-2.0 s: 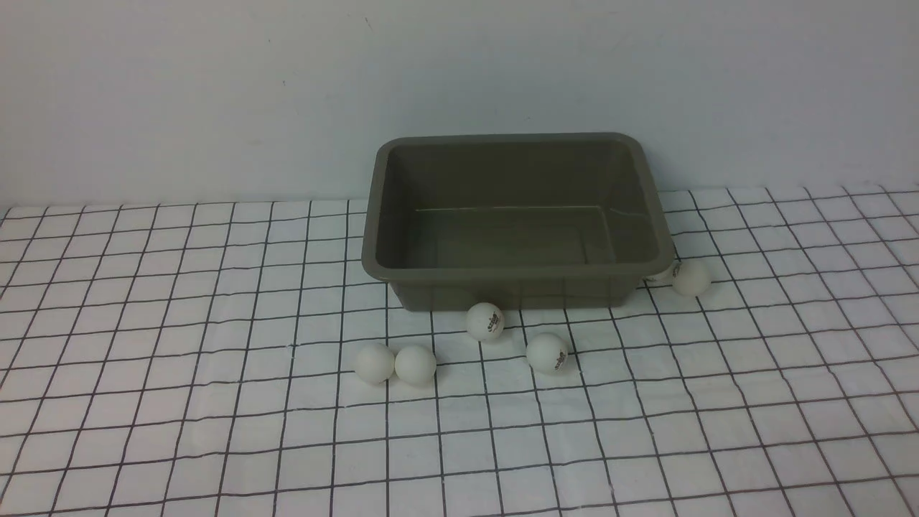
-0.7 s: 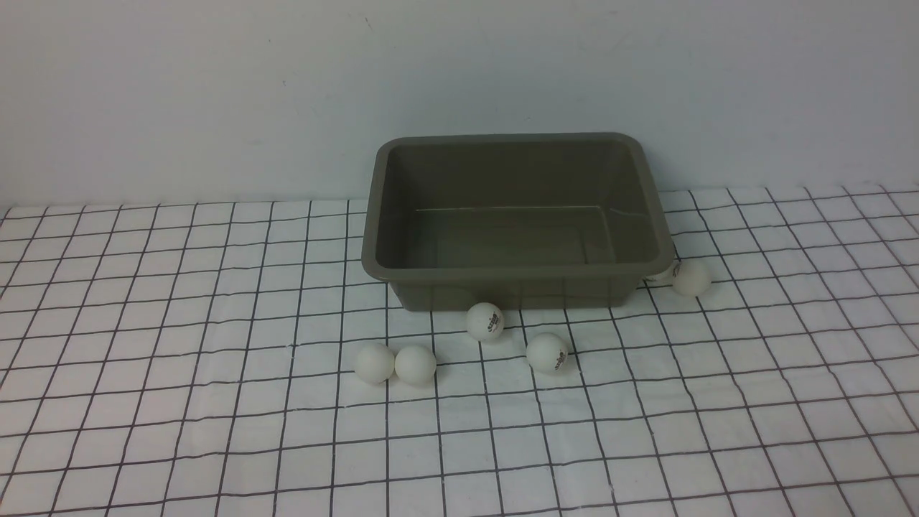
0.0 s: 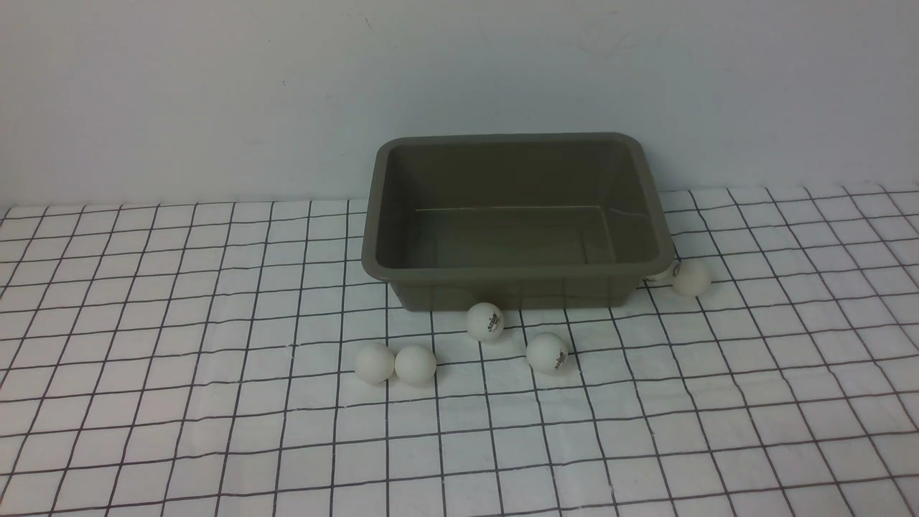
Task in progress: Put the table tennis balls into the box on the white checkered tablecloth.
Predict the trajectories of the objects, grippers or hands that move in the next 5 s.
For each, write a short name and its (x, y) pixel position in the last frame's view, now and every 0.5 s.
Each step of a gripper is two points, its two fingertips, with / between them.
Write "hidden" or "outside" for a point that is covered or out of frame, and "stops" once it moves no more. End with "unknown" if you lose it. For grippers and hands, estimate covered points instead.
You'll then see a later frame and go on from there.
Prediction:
robot's left gripper: outside outside outside outside outside/(73, 491) outside/(39, 433) (79, 442)/(147, 458) (142, 355)/(206, 381) (173, 356)/(230, 378) (181, 356)/(235, 385) (181, 356)/(236, 384)
robot's right gripper: outside outside outside outside outside outside outside outside (851, 381)/(893, 361) (768, 263)/(822, 239) (735, 276)/(774, 248)

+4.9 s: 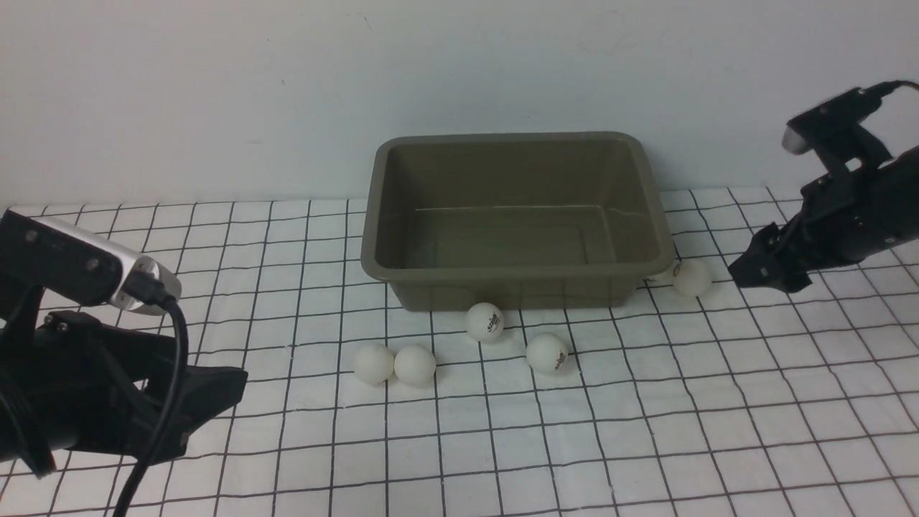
white table tennis ball: (691, 277) (691, 277) (691, 277) (694, 276) (698, 256) (632, 210) (614, 254) hidden (515, 281) (499, 281) (470, 281)
robot's right gripper: (734, 278)/(777, 255) (720, 276)/(751, 241) (694, 289)/(724, 261) (680, 296)/(709, 270) (687, 272)/(707, 256) (621, 203)/(641, 190) (630, 204)/(655, 182) (724, 195)/(745, 172) (710, 257)/(721, 225) (659, 273)/(672, 242) (653, 268)/(665, 241)

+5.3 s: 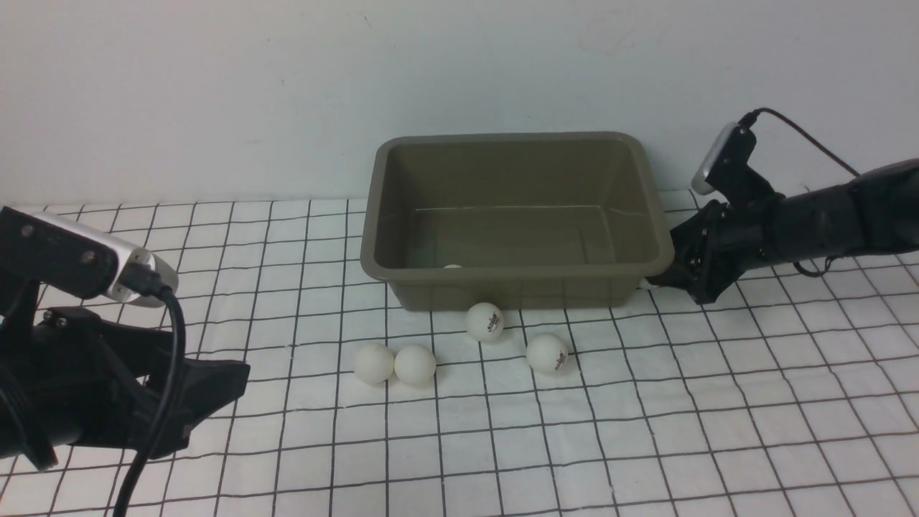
white table tennis ball: (452, 281) (461, 281) (471, 280) (480, 279) (474, 279) stops
white table tennis ball: hidden hidden hidden (698, 174) (640, 226) (604, 250) (600, 231) (596, 218) (597, 226) (595, 240) (596, 244)
robot's right gripper: (645, 273)/(660, 247) (651, 272)/(668, 244) (645, 278)/(659, 257) (680, 189)/(700, 169) (599, 200)/(615, 181) (690, 108)/(723, 74) (691, 152)/(721, 126) (561, 282)/(600, 261) (598, 325)/(647, 316) (558, 336)/(602, 330) (528, 352)/(569, 347)

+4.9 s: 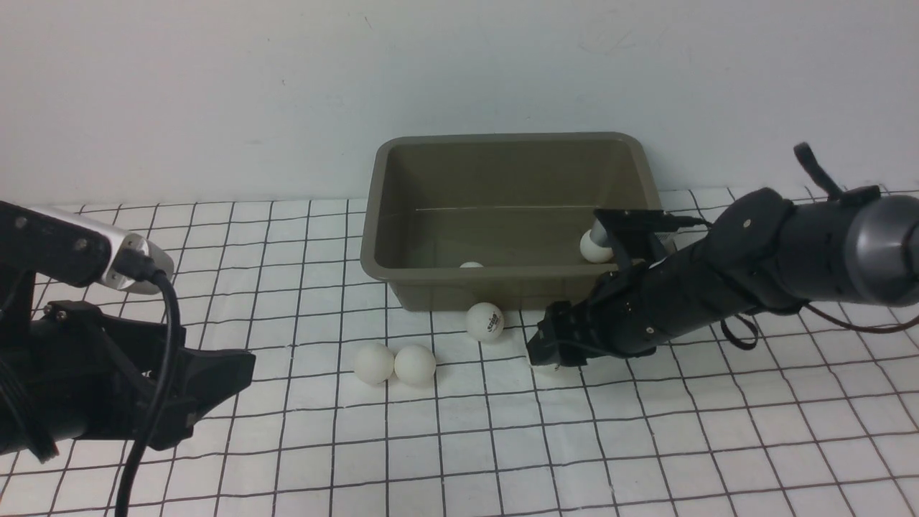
white table tennis ball: (547, 353) (539, 352) (528, 325) (524, 326) hidden hidden hidden hidden (518, 323) (515, 322) (521, 299)
robot's right gripper: (532, 353)/(572, 348) (523, 348)/(558, 346) (540, 348)/(542, 348) (517, 357)/(558, 353) (498, 330)/(544, 327) (503, 325)/(550, 322) (502, 329)/(548, 326) (499, 324)/(540, 321) (500, 335)/(532, 333) (502, 332)/(529, 328) (507, 303)/(535, 295)

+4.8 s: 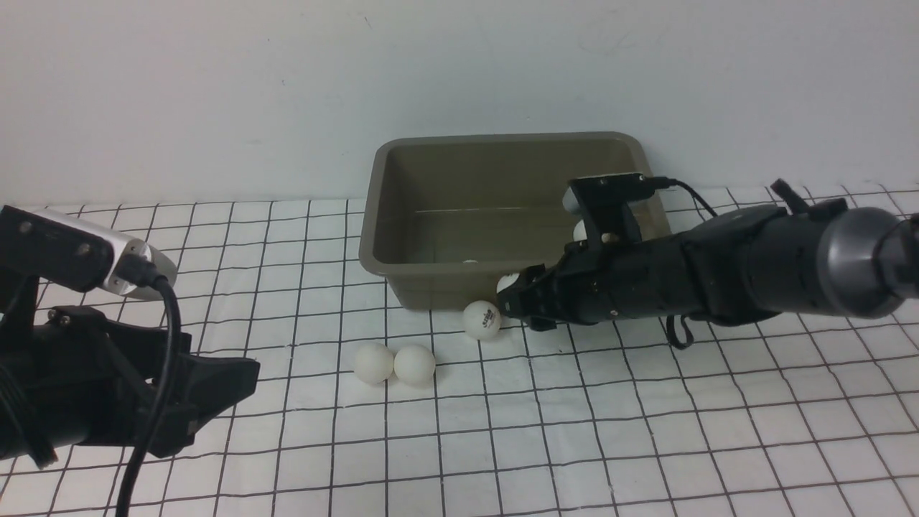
white table tennis ball: (515, 293) (530, 309) (530, 292) (578, 202) (546, 253) (524, 282) (516, 281) (509, 280) stops
robot's left gripper: (194, 351)/(249, 376) (194, 351)/(249, 376) (194, 351)/(249, 376) (194, 352)/(249, 376) (199, 358)/(252, 385) (202, 354)/(255, 381) (218, 355)/(268, 384) (244, 324)/(292, 359) (244, 299)/(292, 330) (117, 260)/(181, 290) (205, 223)/(252, 259)
robot's right gripper: (503, 301)/(532, 295) (517, 321)/(546, 311) (521, 316)/(550, 303) (560, 228)/(592, 217) (553, 203)/(595, 185) outside outside outside outside outside outside

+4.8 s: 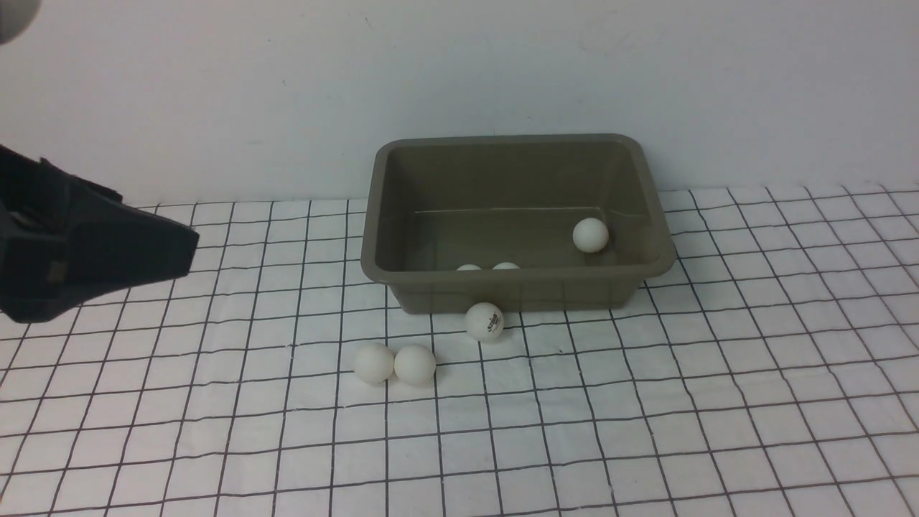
white table tennis ball: (505, 280) (505, 280) (505, 280) (505, 280) (505, 280) (505, 280) (505, 280) (510, 280) (536, 279) (546, 279) (556, 279)
white table tennis ball: (373, 363) (373, 363) (373, 363) (373, 363) (370, 359) (370, 329) (387, 237) (424, 253) (416, 273) (419, 258) (422, 243)
robot's left gripper: (135, 224)/(193, 256) (267, 267)/(307, 292) (336, 325)/(359, 362) (355, 332)/(375, 371) (361, 338)/(381, 375) (353, 330)/(365, 357) (379, 217)/(396, 245) (415, 193)/(436, 225) (338, 214)/(370, 234) (342, 364)/(384, 392) (383, 340)/(425, 374)

